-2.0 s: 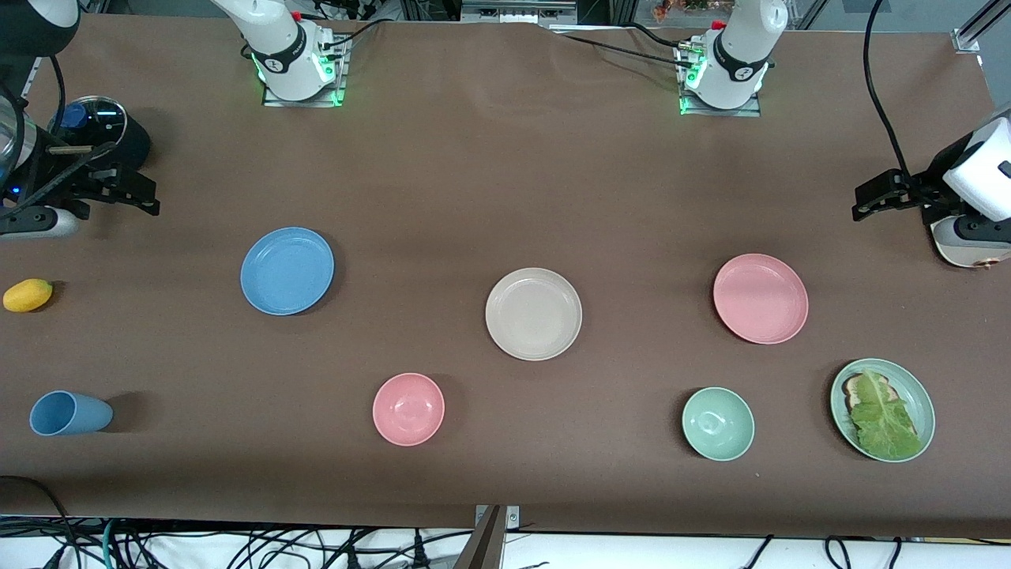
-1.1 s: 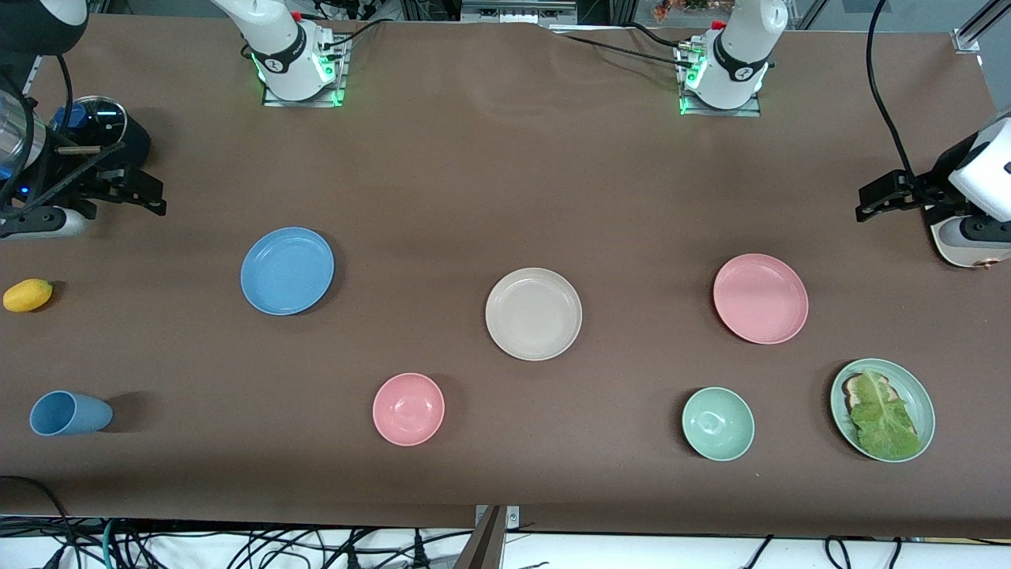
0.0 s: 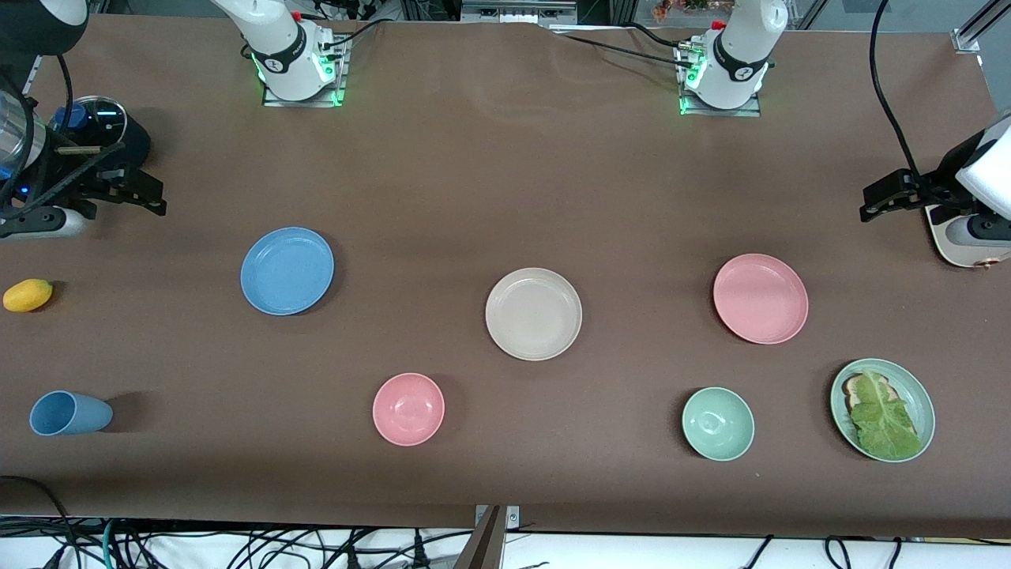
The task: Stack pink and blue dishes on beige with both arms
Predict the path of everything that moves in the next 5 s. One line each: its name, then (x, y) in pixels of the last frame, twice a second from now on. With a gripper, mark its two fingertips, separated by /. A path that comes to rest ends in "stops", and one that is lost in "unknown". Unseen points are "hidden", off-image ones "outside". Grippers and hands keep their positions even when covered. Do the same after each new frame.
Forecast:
robot's right gripper: (97, 213)/(160, 210) (97, 213)/(160, 210) (97, 213)/(160, 210) (97, 213)/(160, 210) (97, 213)/(160, 210) (96, 213)/(160, 210) (95, 214)/(159, 211) (94, 215)/(158, 212) (93, 217)/(157, 214) (97, 231)/(160, 229) (110, 241)/(170, 239)

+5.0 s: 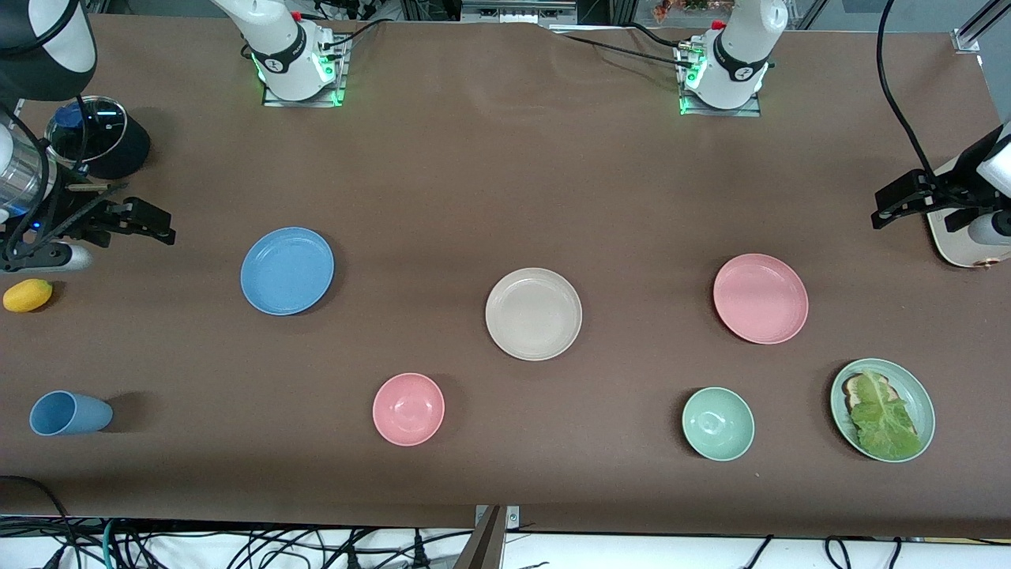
pink plate: (760, 299) (760, 299) (760, 299) (760, 299) (760, 299) (760, 299) (760, 299) (757, 299) (748, 300) (738, 300) (680, 300)
robot's left gripper: (877, 221)/(945, 224) (871, 230)/(938, 232) (850, 258)/(912, 260) (845, 276)/(901, 275) (820, 287)/(871, 286) (810, 297)/(857, 299) (798, 303)/(841, 306) (786, 288)/(826, 290) (788, 287)/(805, 288) (785, 294)/(787, 294) (727, 287)/(730, 287)
robot's right gripper: (111, 241)/(170, 239) (124, 250)/(180, 248) (156, 269)/(207, 269) (150, 267)/(201, 267) (163, 270)/(211, 267) (184, 266)/(227, 264) (198, 269)/(239, 268) (209, 272)/(248, 271) (215, 269)/(251, 268) (220, 268)/(251, 268) (224, 268)/(250, 268)

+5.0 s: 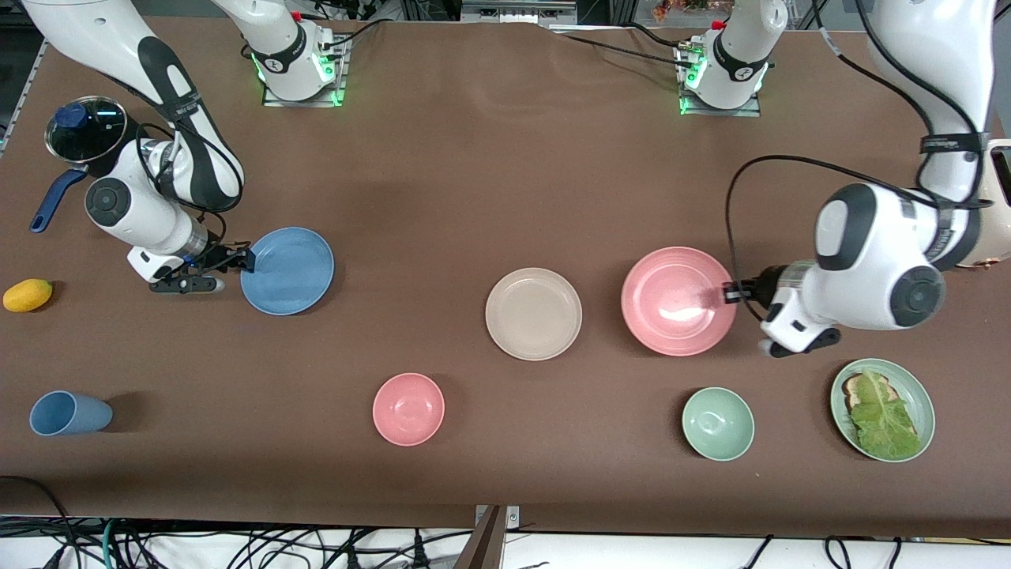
pink plate: (679, 300) (572, 288) (539, 296) (535, 308) (532, 313) (532, 313) (532, 313) (532, 313) (532, 313) hidden hidden
blue plate: (288, 270) (288, 270) (287, 270) (284, 269) (280, 273) (308, 290) (434, 300) (505, 309) (527, 313) stops
robot's left gripper: (726, 287)/(728, 286) (617, 277)/(620, 276) (586, 284)/(588, 284) (580, 289)/(598, 287) (592, 303)/(634, 297) (660, 316)/(704, 312) (768, 311)/(814, 309) (837, 269)/(894, 268) (857, 220)/(924, 222) (883, 208)/(951, 208) (870, 209)/(934, 210)
robot's right gripper: (224, 268)/(250, 268) (228, 268)/(251, 268) (234, 268)/(248, 268) (242, 268)/(245, 268) (215, 269)/(217, 269) (235, 289)/(237, 289) (380, 289)/(382, 289) (461, 296)/(464, 297) (484, 293)/(486, 293) (486, 292)/(489, 293) (476, 286)/(500, 295)

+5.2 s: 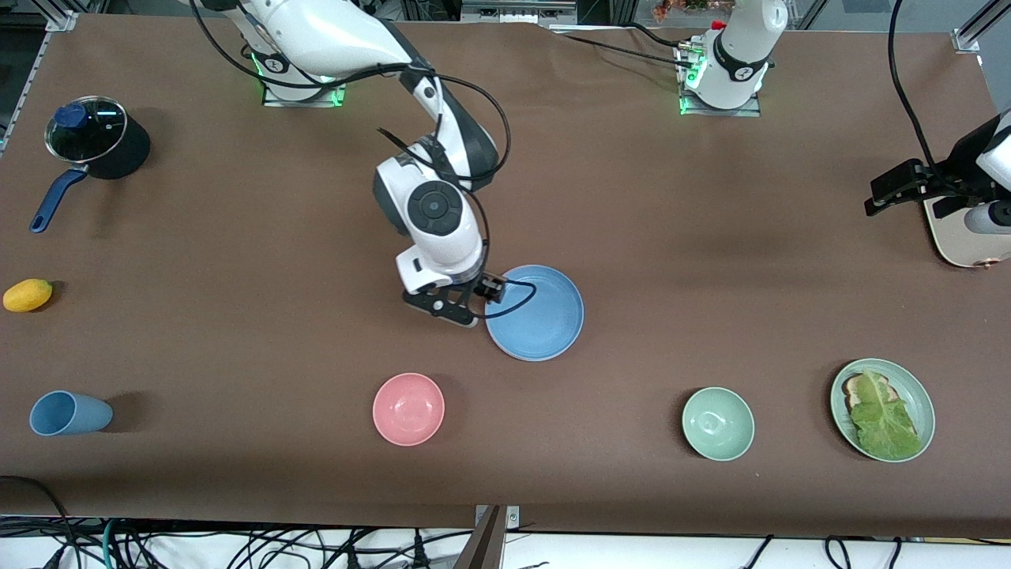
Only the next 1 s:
robot's right gripper: (455, 286)/(488, 299) (328, 301)/(380, 308) (255, 295)/(309, 301)

